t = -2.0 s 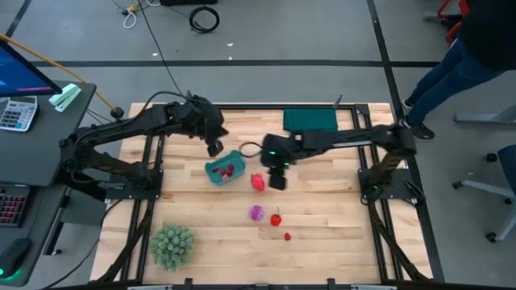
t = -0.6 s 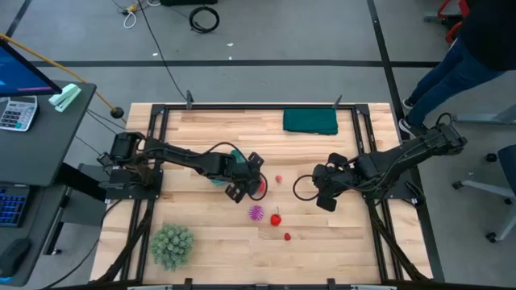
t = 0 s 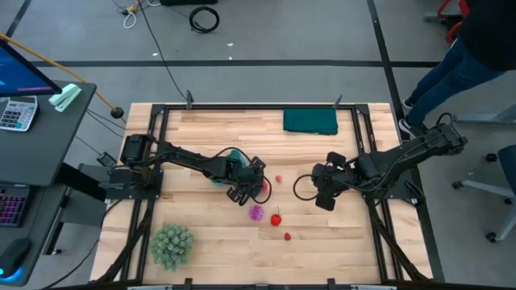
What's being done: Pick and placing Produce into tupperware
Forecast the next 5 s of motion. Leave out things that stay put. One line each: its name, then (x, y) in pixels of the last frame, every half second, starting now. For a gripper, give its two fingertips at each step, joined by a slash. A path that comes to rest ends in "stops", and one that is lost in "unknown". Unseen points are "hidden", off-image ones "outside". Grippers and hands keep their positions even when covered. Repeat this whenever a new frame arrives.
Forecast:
pink dragon fruit: (260, 183) (267, 184) (277, 186) (283, 187) (283, 188) (284, 188) (284, 188) (284, 188) (281, 188) stops
robot's left gripper: (259, 177)/(252, 186) (266, 179)/(259, 188) (274, 181)/(268, 190) (278, 182)/(272, 192) (281, 183)/(277, 194) (281, 181)/(278, 194) (281, 182)/(280, 194) (283, 186)/(281, 199) (284, 181)/(284, 195) (283, 182)/(283, 195) (281, 184)/(281, 197)
robot's right gripper: (315, 185)/(316, 179) (313, 185)/(315, 178) (310, 184)/(312, 177) (306, 188)/(308, 183) (296, 191)/(298, 187) (289, 193)/(290, 188) stops

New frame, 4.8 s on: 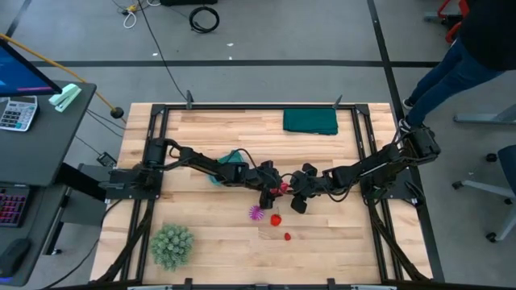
pink dragon fruit: (280, 188) (279, 189) (268, 178) (258, 168) (237, 155) hidden (225, 169) stops
robot's left gripper: (282, 183)/(282, 196) (280, 184)/(280, 197) (281, 184)/(281, 196) (261, 164)/(263, 176) (227, 156)/(232, 167) (226, 161)/(231, 172) (244, 157)/(248, 169) (259, 172)/(262, 184) (260, 166)/(263, 176) (260, 169)/(262, 177) (263, 169)/(264, 171)

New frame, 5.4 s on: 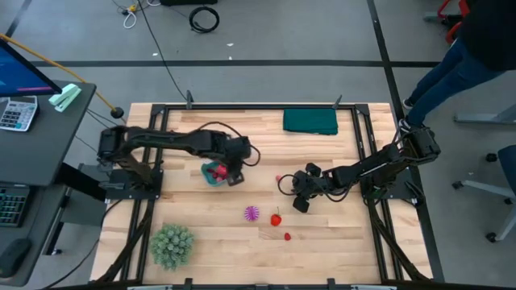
small pink berry: (279, 179) (279, 179) (279, 179) (279, 179) (279, 177) (278, 175) hidden hidden (231, 168) hidden (235, 168)
robot's left gripper: (240, 163)/(241, 167) (235, 167)/(236, 171) (239, 163)/(242, 170) (254, 152)/(257, 160) (259, 149)/(261, 156) (261, 149)/(262, 156) (249, 143)/(250, 148) (226, 127)/(227, 130) (223, 130)/(224, 133) (219, 135)/(219, 138) (224, 141)/(224, 142)
robot's right gripper: (291, 190)/(293, 186) (292, 190)/(294, 186) (291, 190)/(293, 185) (282, 180)/(284, 175) (279, 183)/(282, 175) (275, 180)/(279, 173) (277, 177)/(278, 175) (247, 166)/(249, 163) (221, 172)/(222, 169) (224, 166)/(226, 160) (255, 174)/(256, 167)

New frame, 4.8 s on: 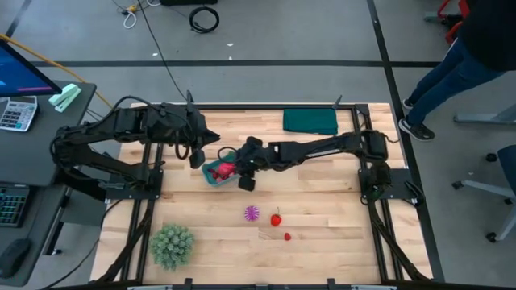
robot's left gripper: (219, 136)/(220, 138) (235, 166)/(235, 168) (243, 208)/(242, 213) (246, 215)/(243, 229) (249, 206)/(246, 221) (253, 203)/(249, 218) (259, 200)/(254, 214) (263, 204)/(260, 219) (263, 203)/(261, 218) (262, 205)/(262, 217) (259, 202)/(259, 214)
robot's right gripper: (236, 168)/(237, 161) (286, 188)/(288, 180) (308, 197)/(310, 190) (303, 193)/(305, 185) (299, 197)/(299, 189) stops

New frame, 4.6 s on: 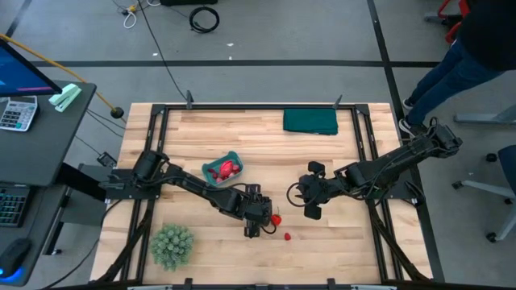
robot's left gripper: (262, 205)/(262, 217) (256, 198)/(256, 210) (256, 195)/(258, 206) (260, 203)/(261, 217) (264, 203)/(266, 217) (268, 205)/(272, 218) (265, 207)/(270, 221) (265, 207)/(269, 220) (237, 176)/(242, 189) (228, 153)/(234, 165) (228, 160)/(232, 173)

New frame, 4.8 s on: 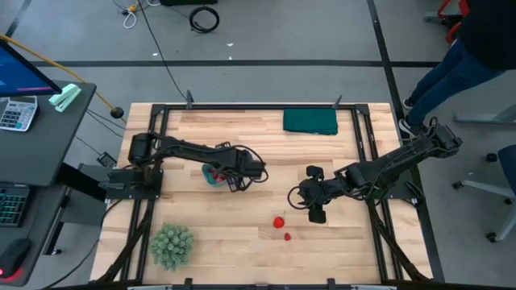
robot's left gripper: (228, 159)/(233, 172) (225, 158)/(229, 171) (265, 189)/(268, 203) (277, 206)/(280, 219) (276, 202)/(280, 214) (284, 203)/(289, 214) (283, 208)/(288, 217) (284, 210)/(288, 219) (286, 213)/(286, 215) (287, 212)/(287, 212) (242, 171)/(242, 171)

